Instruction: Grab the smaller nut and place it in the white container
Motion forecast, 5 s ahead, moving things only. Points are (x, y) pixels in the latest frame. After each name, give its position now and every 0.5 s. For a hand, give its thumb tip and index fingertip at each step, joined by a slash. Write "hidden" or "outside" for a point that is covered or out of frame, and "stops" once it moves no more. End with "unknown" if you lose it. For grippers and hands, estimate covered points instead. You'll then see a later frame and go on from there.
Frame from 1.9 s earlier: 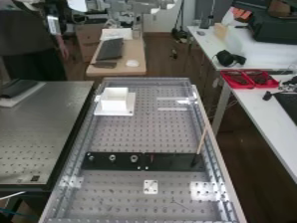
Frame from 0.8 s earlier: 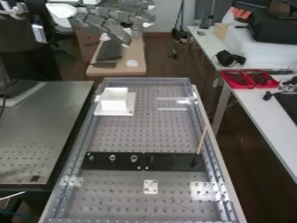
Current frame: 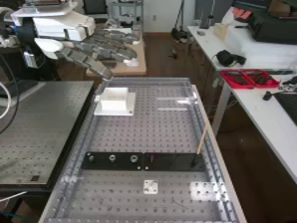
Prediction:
five-fingered robot hand: (110, 77)/(133, 60) (89, 121)/(111, 107) (79, 151)/(100, 140) (77, 165)/(97, 156) (81, 175)/(100, 165) (85, 186)/(103, 176) (85, 186)/(103, 176) (86, 189)/(104, 179) (87, 191)/(105, 180) (88, 192)/(105, 181) (89, 194)/(106, 183)

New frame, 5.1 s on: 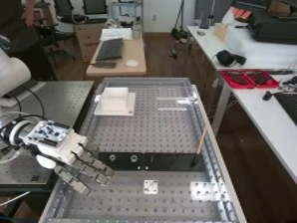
five-fingered robot hand: (89, 194)/(106, 184) (90, 195)/(107, 185) (91, 194)/(109, 184) (92, 194)/(109, 184) (92, 194)/(109, 184) (92, 193)/(110, 184) (95, 182)/(112, 170) (106, 153)/(120, 139) (125, 111)/(134, 100) (138, 90)/(144, 82) (139, 86)/(146, 78)

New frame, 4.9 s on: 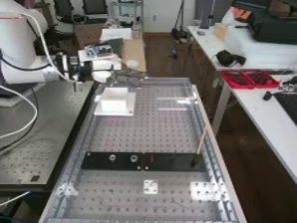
small metal nut: (111, 86) hidden hidden hidden (112, 99) stops
five-fingered robot hand: (140, 86)/(146, 78) (139, 86)/(145, 79) (139, 90)/(145, 83) (139, 94)/(145, 86) (139, 85)/(147, 75) (139, 72)/(151, 59) (139, 66)/(152, 52) (139, 60)/(154, 46) (139, 58)/(154, 42) (137, 56)/(153, 41) (131, 57)/(148, 40)

